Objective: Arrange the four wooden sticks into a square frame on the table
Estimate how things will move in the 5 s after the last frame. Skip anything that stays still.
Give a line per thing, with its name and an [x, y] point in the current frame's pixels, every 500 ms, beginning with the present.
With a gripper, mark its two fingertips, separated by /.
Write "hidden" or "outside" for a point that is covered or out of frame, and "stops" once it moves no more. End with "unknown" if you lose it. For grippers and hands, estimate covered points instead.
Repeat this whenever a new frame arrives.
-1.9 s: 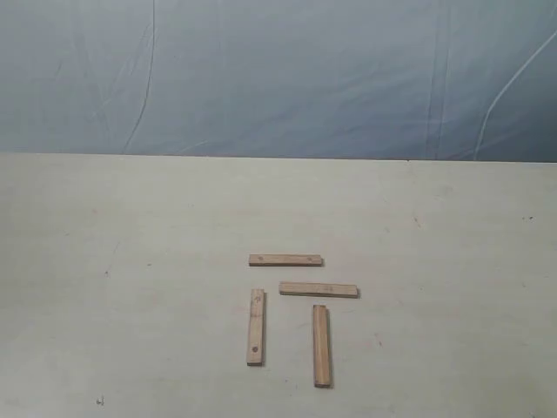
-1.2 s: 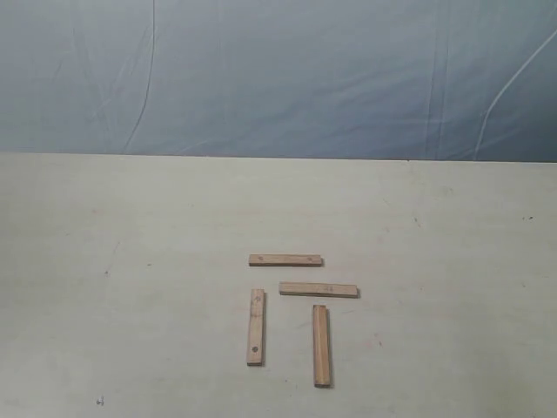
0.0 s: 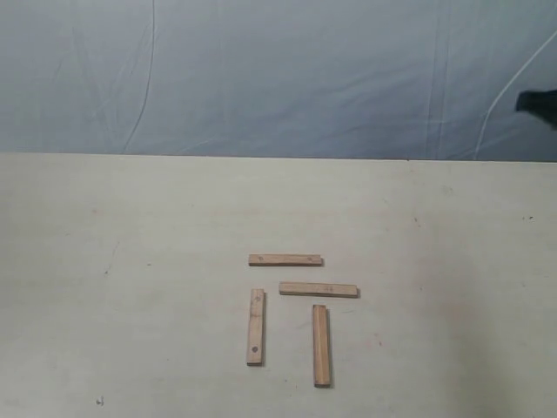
plain darker wooden stick: [321, 346] [321, 346] [321, 346] [321, 346] [321, 346] [320, 347] [299, 340] [286, 342] [248, 331] [167, 293] [178, 306]
wooden stick with two dots: [256, 327] [256, 327] [256, 327] [256, 327] [256, 327] [256, 327] [256, 327] [256, 326] [243, 313] hidden hidden
robot's right gripper: [549, 130]/[549, 130] [381, 256]/[382, 255] [315, 294]/[331, 272] [315, 335]/[344, 325] [289, 343]/[329, 334] [296, 367]/[334, 355] [301, 337]/[314, 324] [296, 365]/[295, 347] [250, 346]/[258, 330] [152, 298]/[172, 296] [165, 313]/[183, 315]

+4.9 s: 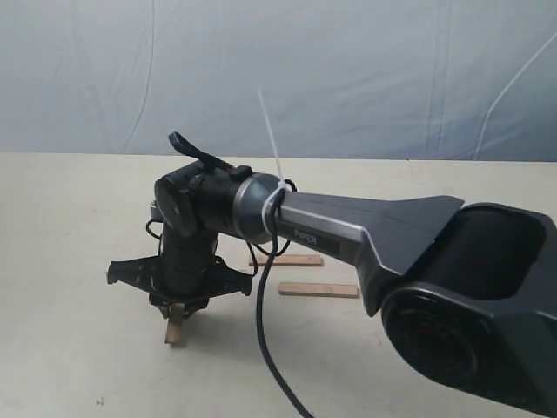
robot's right gripper: [165, 313]/[184, 314] [159, 283]/[184, 286] [285, 239]/[294, 231] [307, 301]/[319, 264] [309, 324]/[319, 290] [310, 321]/[316, 287] [304, 311]/[311, 279] [300, 326]/[309, 295] [315, 298]/[330, 271] [312, 291]/[328, 272] [305, 302]/[318, 285]

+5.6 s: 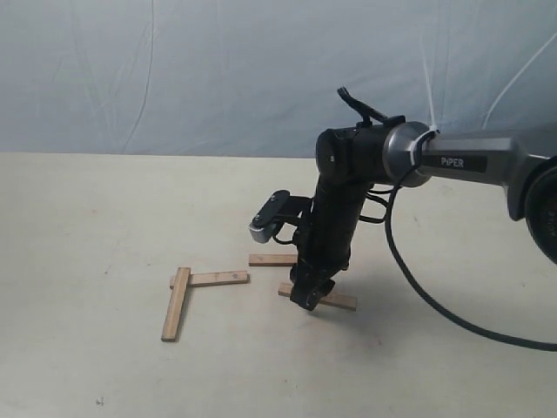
plain darker wooden stick: [177, 304] [177, 304] [177, 304] [177, 304] [174, 290] [190, 259] [270, 213] [265, 231] [256, 236] [223, 264] [207, 281]
wooden stick with two dots: [210, 279] [210, 279] [210, 279] [210, 279] [208, 265] [223, 236] [296, 195] [289, 215] [281, 220] [251, 246] [236, 262]
plain light wooden stick: [318, 296] [319, 295] [284, 297] [250, 300] [234, 287] [250, 257] [322, 213] [313, 232] [304, 236] [276, 262] [261, 278]
wooden stick with two dots: [285, 259] [285, 259] [285, 259] [285, 259] [285, 259] [285, 259] [285, 259] [285, 257] [278, 258] [247, 286] [232, 302]
robot's right gripper: [302, 311]/[315, 286] [309, 308]/[315, 296] [279, 311]/[293, 303] [230, 292]/[248, 291] [223, 299]/[240, 300] [243, 223]/[261, 223] [312, 214]/[327, 214] [301, 229]/[316, 230] [298, 225]/[313, 226] [250, 256]/[267, 256] [255, 275]/[271, 275]

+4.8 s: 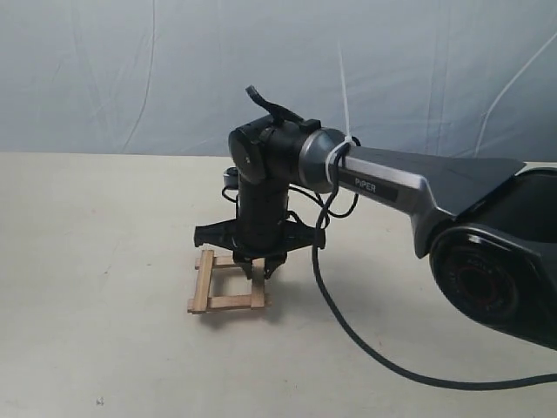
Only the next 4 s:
plain darker wooden stick: [204, 281] [212, 280] [217, 280] stops
wooden stick with two dots: [232, 262] [242, 262] [246, 260] stops
plain light wooden stick: [259, 278] [265, 279] stops
wooden stick with two dots: [228, 302] [237, 302] [243, 302] stops
robot's right gripper: [246, 276]/[263, 276] [256, 277]/[272, 278] [276, 261]/[291, 261] [433, 240]/[433, 240] outside outside outside outside outside

